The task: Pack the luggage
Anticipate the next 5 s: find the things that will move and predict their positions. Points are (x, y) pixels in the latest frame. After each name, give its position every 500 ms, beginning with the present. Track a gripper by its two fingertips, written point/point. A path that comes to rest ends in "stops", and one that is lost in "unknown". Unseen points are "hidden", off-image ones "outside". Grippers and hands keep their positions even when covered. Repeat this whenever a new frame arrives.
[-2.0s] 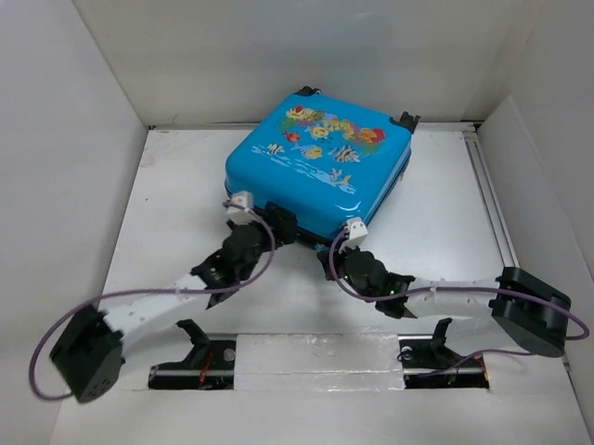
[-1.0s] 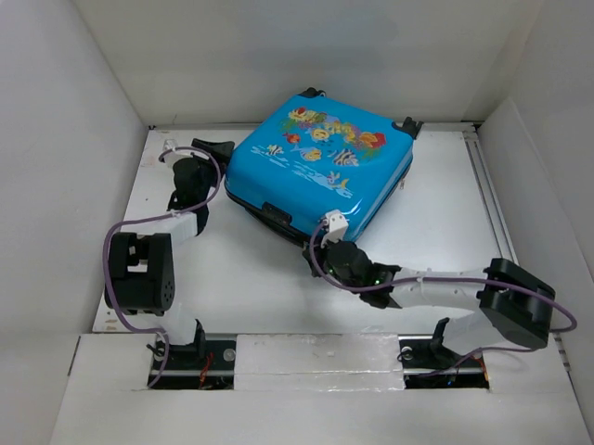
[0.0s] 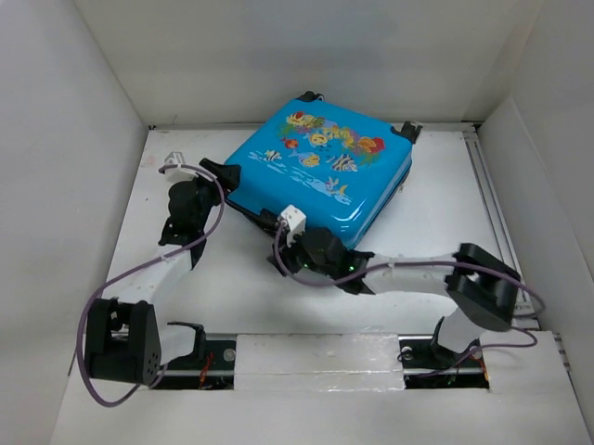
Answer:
blue suitcase with fish print: (318, 176) (318, 177) (320, 178) (315, 169) (311, 163) (311, 163) (313, 161) (320, 162) (325, 166) (323, 174) (323, 174)
robot's left gripper: (220, 181)/(239, 166) (204, 155)/(214, 141) (226, 172)/(228, 168) (229, 200)/(231, 198) (206, 203)/(220, 187) (224, 152)/(237, 130) (247, 145)/(263, 131) (248, 157)/(269, 144) (267, 188)/(291, 174) (262, 211)/(290, 202) (235, 227)/(240, 224)
robot's right gripper: (266, 256)/(276, 247) (369, 190)/(369, 190) (390, 203)/(390, 203) (382, 170)/(382, 170) (391, 157)/(399, 157) (387, 165)/(404, 169) (386, 156)/(397, 162) (382, 144)/(393, 146) (398, 155)/(414, 158) (402, 142)/(417, 146) (370, 233)/(370, 233)

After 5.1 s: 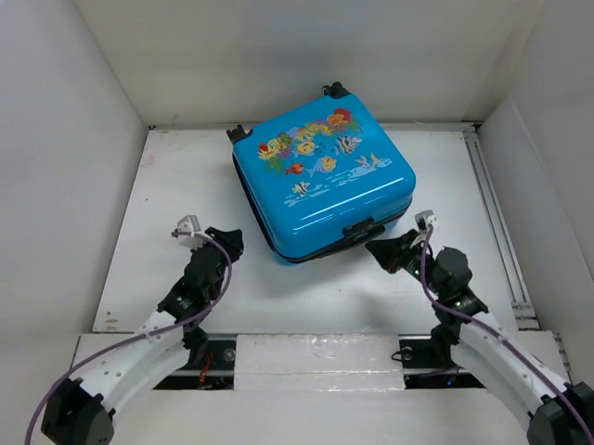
robot's left gripper: (235, 233)/(239, 230) (256, 245)/(261, 243) (259, 244)/(263, 243) (258, 244)/(263, 242) (258, 244)/(263, 242) (259, 244)/(264, 243) (260, 242)/(265, 240) (267, 233)/(272, 232) (265, 230)/(270, 228) (265, 229)/(269, 228) (274, 227)/(279, 226)
robot's right gripper: (366, 242)/(368, 241) (351, 243)/(360, 239) (353, 226)/(361, 222) (360, 227)/(366, 225) (351, 229)/(358, 226) (348, 223)/(348, 223) (350, 228)/(350, 228) (337, 247)/(337, 247) (361, 221)/(369, 218) (356, 220)/(356, 220) (328, 247)/(328, 247)

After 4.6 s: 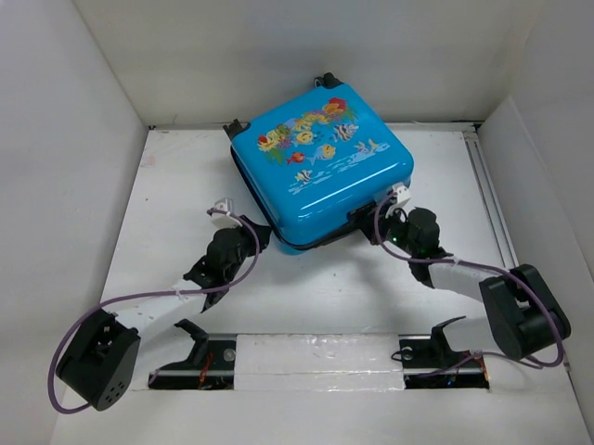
blue suitcase with fish print: (321, 167) (330, 167) (336, 170) (333, 186) (331, 191) (331, 191) (315, 184) (290, 174) (302, 168) (317, 172) (323, 167)
robot's left gripper: (265, 229)/(270, 227) (281, 229)/(285, 228) (274, 234)/(294, 230) (222, 168)/(240, 145) (230, 177)/(236, 152) (240, 164)/(237, 149) (212, 177)/(212, 163) (197, 207)/(200, 196) (202, 186)/(210, 173) (218, 188)/(231, 175) (227, 193)/(240, 183)
robot's right gripper: (354, 221)/(354, 221) (324, 252)/(324, 252) (302, 250)/(302, 250) (308, 281)/(308, 281) (312, 292)/(312, 292) (307, 292)/(307, 292) (322, 284)/(322, 284) (350, 238)/(350, 238) (349, 238)/(349, 238) (361, 250)/(361, 250) (350, 250)/(350, 250)

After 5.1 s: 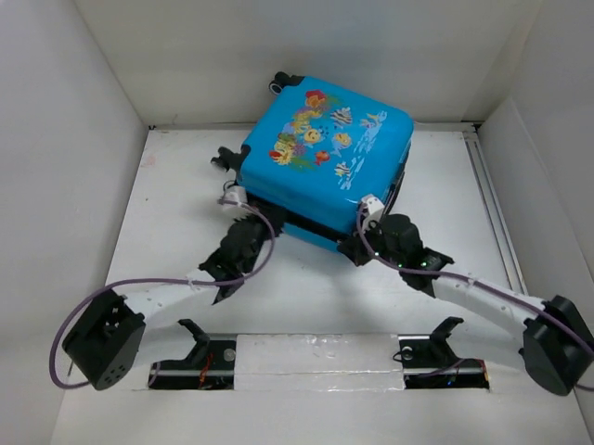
blue suitcase with fish print: (323, 165) (323, 169) (329, 170) (329, 171) (329, 171) (329, 174) (335, 173) (351, 173) (356, 172) stops
robot's left gripper: (279, 206)/(281, 206) (262, 209)/(280, 201) (203, 199)/(212, 173) (222, 174)/(222, 152) (226, 159)/(224, 148) (224, 181)/(225, 172) (249, 209)/(253, 203) (306, 232)/(315, 228) (276, 212)/(300, 200) (226, 174)/(237, 151) (248, 161)/(253, 145)
robot's right gripper: (336, 247)/(336, 247) (344, 250)/(344, 250) (359, 252)/(359, 252) (357, 253)/(357, 253) (355, 253)/(355, 253) (361, 249)/(361, 249) (345, 241)/(345, 241) (316, 254)/(316, 254) (322, 258)/(322, 258) stops

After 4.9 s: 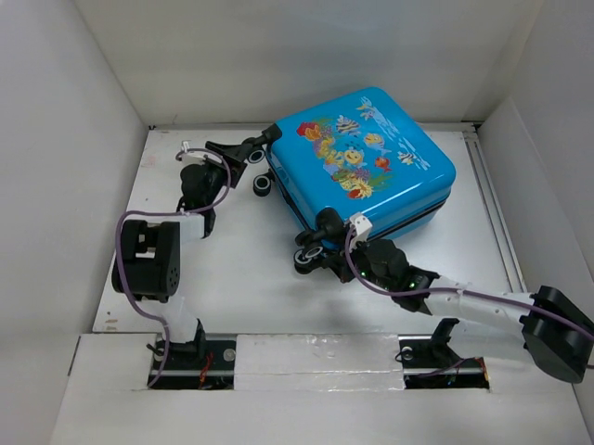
blue suitcase with fish print: (356, 172) (356, 172) (355, 172) (342, 172) (314, 164) (308, 164) (308, 164) (308, 164) (308, 164) (317, 162) (353, 162)
robot's left gripper: (245, 163)/(251, 145) (255, 157)/(260, 144) (258, 151)/(262, 142) (242, 172)/(247, 163) (288, 221)/(289, 220) (275, 214)/(289, 207) (191, 201)/(203, 177) (212, 199)/(225, 183) (218, 196)/(230, 185) (236, 197)/(249, 188) (290, 214)/(305, 208)
robot's right gripper: (322, 260)/(322, 260) (321, 260)/(321, 260) (322, 258)/(322, 258) (336, 256)/(336, 256) (356, 227)/(356, 227) (346, 236)/(346, 236) (347, 235)/(347, 235) (346, 235)/(346, 235) (343, 236)/(343, 236) (359, 232)/(359, 232) (376, 224)/(376, 224)

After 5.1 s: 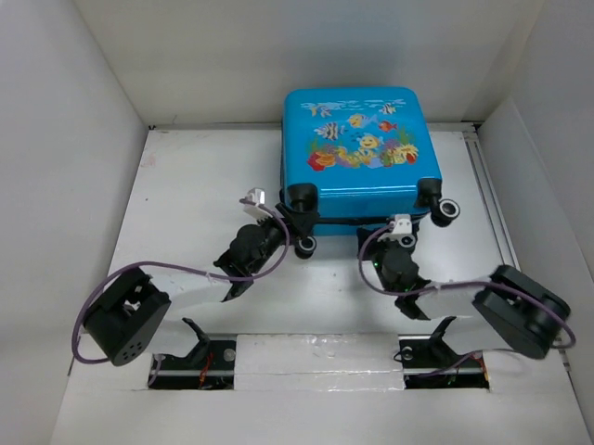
blue suitcase with fish print: (360, 162) (359, 163) (340, 170) (339, 174) (342, 172) (346, 169) (349, 166) (350, 161) (350, 167) (351, 172) (354, 167)
robot's left gripper: (304, 218)/(318, 214) (307, 218)/(321, 213) (293, 233)/(309, 230) (304, 243)/(319, 241) (301, 241)/(316, 239) (282, 222)/(296, 222) (306, 241)/(308, 241) (341, 232)/(343, 233) (362, 225)/(364, 226) (309, 215)/(322, 217) (321, 251)/(344, 257)
robot's right gripper: (358, 229)/(358, 229) (347, 222)/(347, 222) (338, 237)/(338, 237) (304, 253)/(304, 253) (296, 249)/(296, 249) (318, 253)/(318, 253) (343, 232)/(343, 232) (348, 235)/(348, 235) (339, 248)/(339, 248) (336, 246)/(336, 246) (385, 218)/(385, 218)

